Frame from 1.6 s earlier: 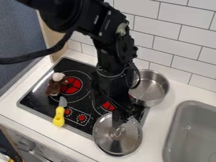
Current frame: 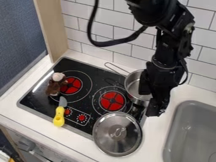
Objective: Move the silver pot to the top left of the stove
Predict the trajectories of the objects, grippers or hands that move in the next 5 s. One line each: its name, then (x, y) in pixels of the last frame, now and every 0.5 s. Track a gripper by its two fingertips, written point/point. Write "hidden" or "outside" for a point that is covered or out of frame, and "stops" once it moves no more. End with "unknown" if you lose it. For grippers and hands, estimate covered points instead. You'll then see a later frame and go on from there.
silver pot: (146, 88) (147, 88) (149, 89) (151, 92) (139, 92) (120, 81) (106, 71) (92, 63) (83, 63) (75, 63) (67, 63)
black robot gripper: (151, 115)/(142, 94) (153, 117)/(147, 98) (155, 117)/(152, 103) (155, 115)/(152, 109) (147, 112)/(144, 106) (136, 98)/(132, 94) (126, 82)/(120, 78) (111, 71)/(105, 68) (102, 70)/(97, 67) (94, 70)/(89, 67) (86, 69)/(80, 67)

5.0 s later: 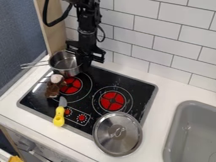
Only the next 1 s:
black robot gripper: (86, 69)/(80, 67) (90, 69)/(75, 66) (92, 69)/(72, 66)

